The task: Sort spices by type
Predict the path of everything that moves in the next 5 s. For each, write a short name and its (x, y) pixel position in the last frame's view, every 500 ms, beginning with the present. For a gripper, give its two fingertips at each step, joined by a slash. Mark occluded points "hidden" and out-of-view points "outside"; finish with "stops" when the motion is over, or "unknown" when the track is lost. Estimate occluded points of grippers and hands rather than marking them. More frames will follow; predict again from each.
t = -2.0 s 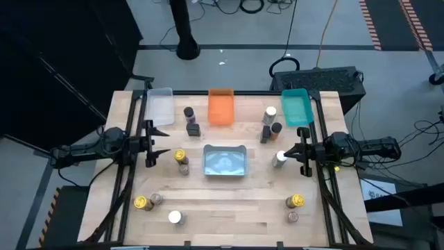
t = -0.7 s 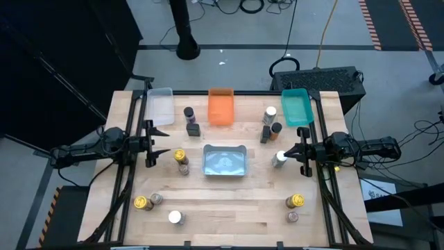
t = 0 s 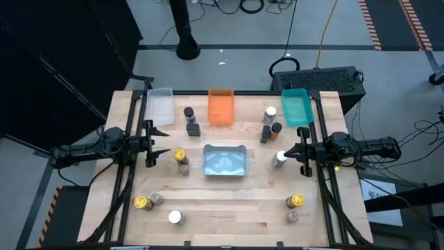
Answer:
robot's left gripper: (170, 136)/(171, 150) (170, 136)/(171, 150) (170, 136)/(171, 150) (169, 135)/(171, 147) (158, 149)/(151, 163) (155, 140)/(148, 154) (175, 133)/(173, 142) (191, 145)/(191, 155) (183, 155)/(184, 167) (180, 147)/(182, 159) (180, 147)/(182, 159)
robot's right gripper: (284, 156)/(284, 156) (284, 156)/(284, 156) (284, 156)/(284, 156) (284, 155)/(284, 155) (284, 139)/(284, 139) (280, 125)/(280, 125) (277, 113)/(277, 113) (277, 110)/(277, 110) stops

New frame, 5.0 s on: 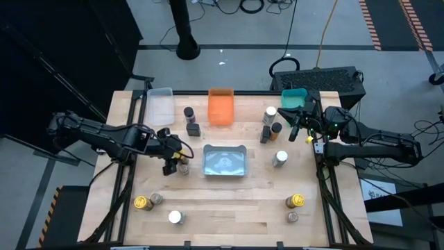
yellow-capped spice bottle: (181, 157) (181, 158) (181, 159) (181, 158) (182, 157) (182, 157) (182, 157) (182, 157) (185, 155) (194, 146) (207, 129)
robot's left gripper: (180, 147)/(182, 159) (180, 152)/(181, 164) (180, 152)/(180, 165) (180, 148)/(182, 164) (179, 144)/(182, 159) (179, 146)/(182, 161) (179, 147)/(182, 162) (180, 149)/(182, 160) (182, 147)/(184, 158) (191, 136)/(194, 147) (206, 120)/(210, 132)

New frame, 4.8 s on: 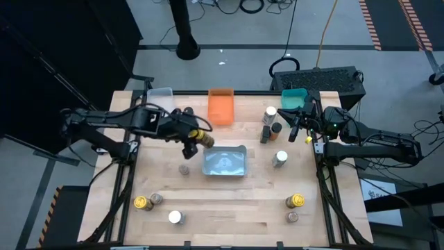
yellow-capped spice bottle: (202, 138) (216, 117) (218, 108) (219, 101) hidden hidden hidden hidden hidden hidden (216, 111)
robot's left gripper: (198, 127)/(202, 138) (210, 105)/(213, 116) (211, 94)/(217, 102) (212, 98)/(217, 106) (212, 99)/(217, 107) (211, 100)/(216, 108) (211, 100)/(217, 108) (212, 104)/(218, 112) (212, 104)/(218, 113) (212, 104)/(218, 113) (214, 96)/(219, 106)

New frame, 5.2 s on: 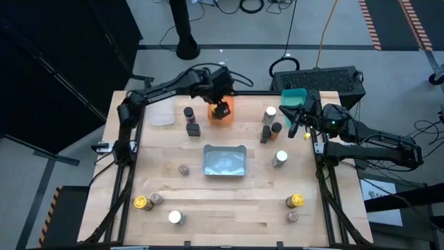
robot's left gripper: (220, 97)/(225, 108) (235, 124)/(238, 139) (203, 140)/(208, 153) (187, 148)/(189, 163) (181, 140)/(184, 154) (175, 130)/(180, 143) (176, 130)/(180, 143) (175, 127)/(180, 141) (177, 122)/(182, 135) stops
robot's right gripper: (279, 107)/(279, 107) (269, 129)/(269, 129) (258, 144)/(258, 144) (250, 142)/(250, 142) (244, 141)/(244, 141) (242, 141)/(242, 141) (241, 135)/(241, 135) (241, 136)/(241, 134) (273, 123)/(278, 120) (277, 119)/(288, 116) (275, 126)/(286, 123)

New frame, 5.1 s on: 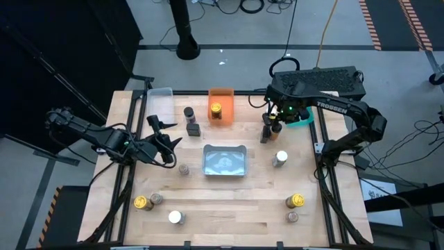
black-capped orange spice bottle: (275, 131) (275, 131) (275, 131) (276, 132) (275, 132) (275, 127) (276, 128) (277, 128) (278, 126) (279, 124) (281, 121)
robot's right gripper: (274, 126)/(285, 124) (271, 125)/(282, 124) (272, 126)/(282, 125) (274, 126)/(281, 125) (276, 114)/(279, 114) (278, 114)/(279, 113) (273, 120)/(283, 117) (273, 122)/(285, 119) (274, 128)/(286, 125) (275, 127)/(282, 126) (277, 121)/(284, 119)

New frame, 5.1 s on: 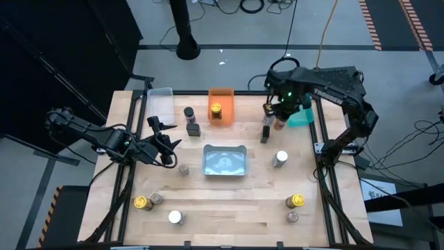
black-capped orange spice bottle: (281, 121) (299, 94) (295, 94) (291, 93) (290, 94) (289, 95) hidden hidden (289, 95) stops
robot's left gripper: (177, 126)/(182, 139) (179, 125)/(183, 139) (179, 125)/(183, 139) (179, 125)/(183, 139) (179, 125)/(183, 139) (179, 126)/(183, 140) (184, 148)/(186, 162) (181, 164)/(181, 178) (183, 161)/(184, 174) (183, 163)/(183, 176) (183, 158)/(184, 177)
robot's right gripper: (280, 117)/(288, 115) (296, 92)/(303, 91) (291, 91)/(299, 90) (287, 92)/(294, 91) (284, 92)/(294, 91) (285, 82)/(295, 81) (262, 99)/(269, 92) (244, 140)/(247, 129) (240, 149)/(243, 138) stops

